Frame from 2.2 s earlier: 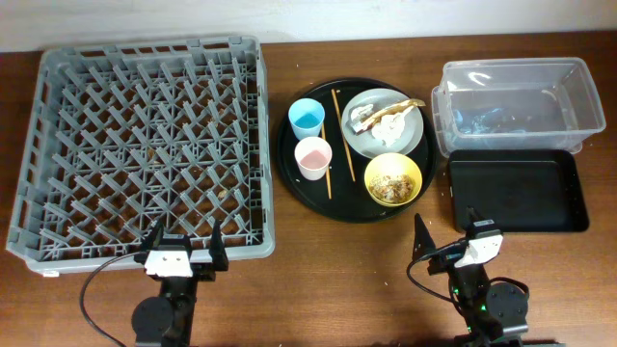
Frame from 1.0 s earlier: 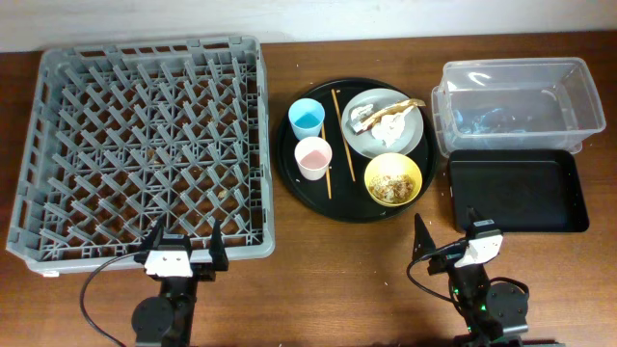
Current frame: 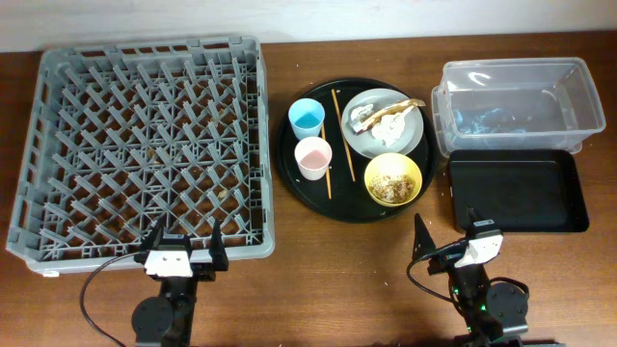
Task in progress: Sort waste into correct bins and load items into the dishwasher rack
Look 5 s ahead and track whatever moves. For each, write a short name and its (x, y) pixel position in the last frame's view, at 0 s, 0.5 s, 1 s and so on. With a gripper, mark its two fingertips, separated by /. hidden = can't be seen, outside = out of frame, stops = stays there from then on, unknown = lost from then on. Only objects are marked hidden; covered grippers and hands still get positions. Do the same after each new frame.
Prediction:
gold wrapper: (390, 112) (390, 112) (390, 112) (390, 112) (389, 112) hidden hidden (511, 94) (475, 105) stops
crumpled white napkin: (383, 125) (383, 125) (383, 125) (383, 125) (383, 125) (384, 129) (393, 105) (510, 100) (492, 124) stops
robot's right gripper: (418, 215)/(466, 206) (422, 209)/(472, 199) (433, 188)/(492, 169) (383, 66)/(429, 56) (371, 96)/(408, 111) (376, 113)/(400, 126) (404, 85)/(404, 85) (520, 85)/(523, 88) (487, 87)/(523, 108) (388, 114)/(434, 115) (355, 183)/(370, 180)

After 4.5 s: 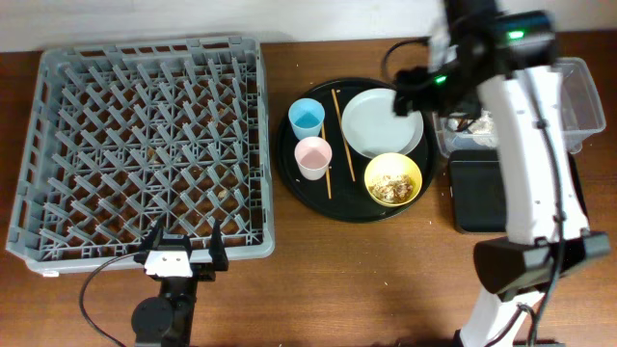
yellow bowl: (393, 179) (393, 179) (396, 180) (455, 177) (489, 175) (499, 174) (512, 173) (510, 176) (508, 180) (483, 143) (380, 172)
food scraps: (392, 188) (392, 188) (396, 188) (458, 186) (498, 196) (505, 208) stops
robot's right gripper: (388, 114)/(434, 115) (355, 183)/(370, 180) (370, 189)/(370, 189) (424, 165)/(424, 165) (485, 177)/(485, 177) (494, 163)/(494, 163) (524, 163)/(524, 163) (522, 166)/(522, 166) (518, 169)/(518, 169) (468, 138)/(468, 138) (354, 175)/(354, 175)

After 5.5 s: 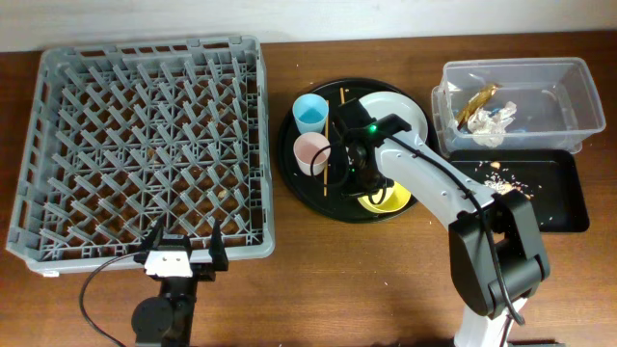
pink cup: (311, 153) (311, 153) (311, 153) (311, 153) (311, 153) (309, 149) (303, 137) (297, 125) (288, 123) (272, 125) (273, 124)
robot's left gripper: (162, 220)/(214, 220) (162, 220)/(214, 220) (164, 218)/(217, 220) (186, 147)/(239, 155) (228, 129)/(275, 137) (217, 129)/(259, 131) (249, 124)/(272, 122) (298, 139)/(296, 133) (296, 138)/(295, 134) (278, 132)/(277, 125) (275, 128)/(273, 123)
robot's right gripper: (357, 191)/(357, 191) (350, 193)/(365, 191) (373, 144)/(399, 143) (371, 142)/(404, 141) (330, 142)/(355, 140) (330, 156)/(331, 155) (362, 121)/(362, 121) (312, 122)/(312, 121) (304, 124)/(304, 124) (291, 126)/(291, 126) (285, 127)/(299, 127)

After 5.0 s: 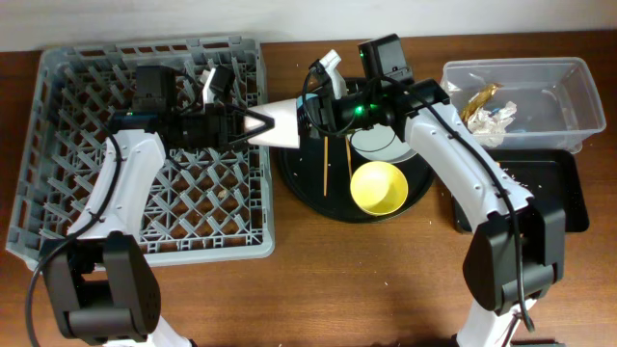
pink cup: (273, 124) (236, 144) (237, 191) (242, 200) stops
blue cup: (309, 115) (309, 115) (309, 115) (309, 115) (310, 116) (315, 124) (320, 128) (291, 124) (269, 133) (266, 135) (257, 131)
robot's left gripper: (275, 128)/(273, 123) (213, 151)/(238, 145) (219, 184)/(249, 186) (213, 188)/(260, 190) (199, 124)/(251, 123) (205, 124)/(254, 120) (267, 143)/(273, 140) (278, 146)/(281, 144) (276, 139)/(279, 137) (275, 139)/(277, 136) (259, 131)/(265, 127)
robot's right gripper: (285, 127)/(299, 127) (359, 119)/(386, 125) (358, 130)/(386, 132) (339, 106)/(369, 104) (322, 119)/(343, 119) (335, 124)/(335, 124) (339, 131)/(339, 131) (293, 123)/(293, 123) (273, 136)/(273, 136) (270, 137)/(273, 136) (318, 107)/(335, 114)

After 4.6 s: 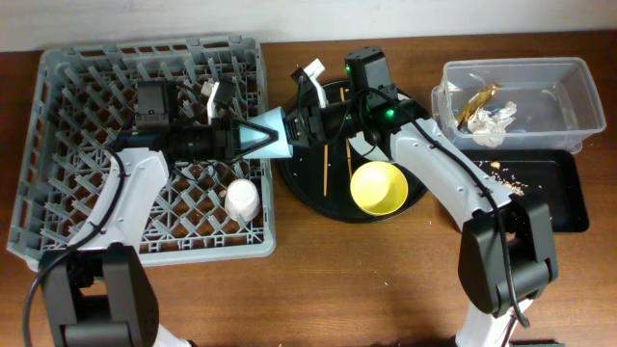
blue cup: (266, 135) (255, 130) (241, 122) hidden (244, 145) hidden hidden hidden hidden (243, 146) (243, 146)
robot's left gripper: (275, 139)/(277, 136) (256, 130)/(264, 127) (219, 125)/(250, 128) (217, 143)/(260, 146) (217, 125)/(264, 128) (259, 166)/(291, 166) (269, 171)/(270, 171) (266, 178)/(267, 178) (238, 157)/(274, 159) (289, 135)/(336, 146) (330, 157)/(367, 168)
robot's right gripper: (267, 137)/(274, 136) (324, 109)/(343, 117) (337, 133)/(368, 143) (341, 138)/(373, 148) (405, 124)/(453, 128) (405, 130)/(454, 135) (405, 130)/(454, 135) (405, 130)/(454, 134) (405, 126)/(454, 131) (422, 130)/(472, 138) (466, 140)/(517, 158)

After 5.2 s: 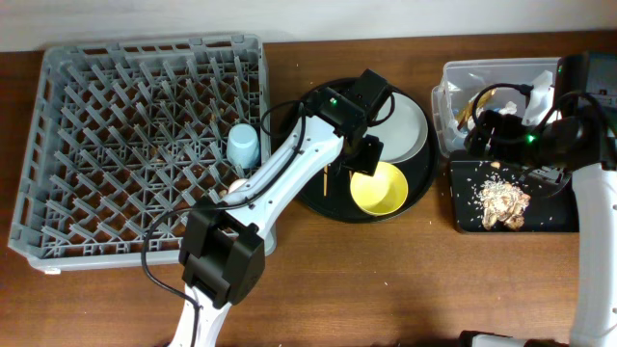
yellow bowl: (379, 188) (379, 188) (379, 188) (307, 132) (208, 55) (209, 64) (231, 71) (239, 84) (242, 93) stops
wooden chopstick: (326, 148) (326, 148) (326, 148) (326, 148) (326, 147) (326, 147) (326, 147) (326, 147) (326, 147) (306, 136) (270, 117)
robot's left gripper: (336, 155)/(369, 164) (346, 173)/(361, 177) (349, 177)/(356, 178) (350, 182)/(350, 182) (197, 57)/(197, 57) (197, 67)/(197, 67) (213, 74)/(223, 75) (247, 77)/(263, 82) (306, 101)/(335, 110) (316, 142)/(338, 146) (323, 140)/(323, 140)

